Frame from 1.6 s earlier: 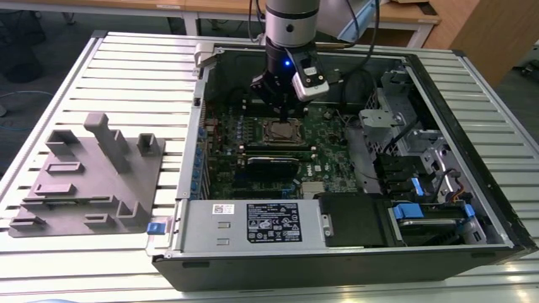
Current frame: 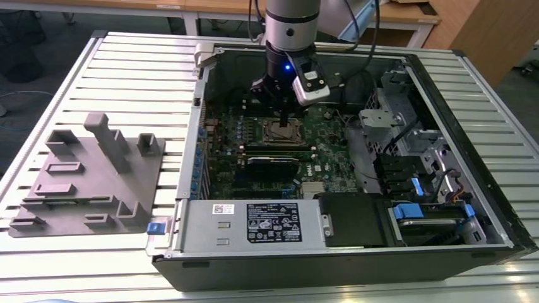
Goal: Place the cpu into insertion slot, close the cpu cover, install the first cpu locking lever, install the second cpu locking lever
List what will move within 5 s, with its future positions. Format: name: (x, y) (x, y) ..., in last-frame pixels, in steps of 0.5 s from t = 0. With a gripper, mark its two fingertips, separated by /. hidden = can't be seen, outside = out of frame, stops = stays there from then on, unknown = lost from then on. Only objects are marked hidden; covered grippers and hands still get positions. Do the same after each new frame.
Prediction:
gripper: (285, 127)/(285, 127) (285, 128)/(285, 128) (285, 130)/(284, 130) (284, 131)/(284, 131) (284, 132)/(284, 132) (284, 132)/(284, 132) (284, 132)/(284, 132) (281, 133)/(280, 133) (279, 136)/(279, 136) stops

